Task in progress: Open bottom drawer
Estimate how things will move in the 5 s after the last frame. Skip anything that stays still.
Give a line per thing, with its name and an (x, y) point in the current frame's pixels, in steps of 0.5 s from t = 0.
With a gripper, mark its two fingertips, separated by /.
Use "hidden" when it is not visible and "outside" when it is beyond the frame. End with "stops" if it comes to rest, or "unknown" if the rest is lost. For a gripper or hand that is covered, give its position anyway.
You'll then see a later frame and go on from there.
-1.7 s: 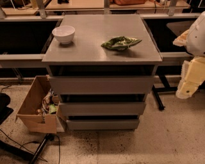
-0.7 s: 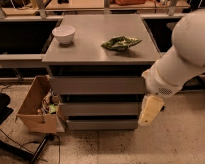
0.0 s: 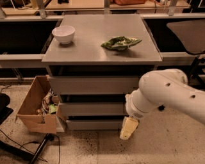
robot gripper with yellow fingers: (126, 96)/(123, 138) (125, 95)/(122, 137) (118, 105)/(116, 144) (111, 116)/(112, 150) (111, 117)/(113, 148) (112, 118)/(114, 148) (114, 120)/(117, 147) (116, 121)/(120, 146) (118, 121)/(121, 143) (120, 120)/(122, 139) (122, 123)/(124, 136)

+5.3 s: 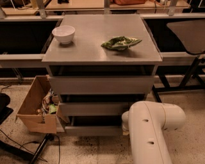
grey drawer: (103, 126) (103, 129) (103, 129) (103, 131) (103, 131) (103, 131) (103, 131) (103, 132) (103, 134) (103, 136) (103, 136)
robot gripper with yellow fingers: (124, 127)/(125, 135) (125, 132)/(126, 138) (127, 132)/(127, 137) (127, 136)/(127, 142) (127, 135)/(127, 143) (127, 133)/(128, 146) (127, 129)/(128, 150) (129, 135)/(130, 154) (134, 140)/(135, 151) (137, 144)/(138, 150) (136, 144)/(138, 150)

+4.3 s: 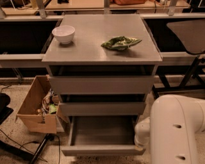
robot gripper with yellow fingers: (137, 144)/(139, 150) (137, 144)/(138, 150) (136, 144)/(137, 150) (131, 143)/(132, 149) (123, 136)/(127, 154) (120, 133)/(125, 162) (120, 138)/(124, 163) (122, 144)/(124, 163) (123, 151)/(124, 161) (123, 152)/(124, 160) (124, 153)/(125, 160)

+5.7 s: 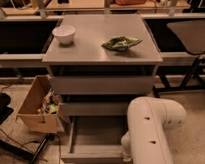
grey drawer: (103, 140) (104, 141) (103, 141) (103, 142) (103, 142) (103, 143) (103, 144) (103, 145) stops
robot gripper with yellow fingers: (125, 154)/(127, 161) (127, 155)/(128, 162) (128, 156)/(129, 162) (129, 157)/(130, 163) (129, 158)/(130, 163) (129, 159)/(130, 163) (129, 161)/(130, 163) (129, 163)/(130, 163) (129, 163)/(131, 163) stops

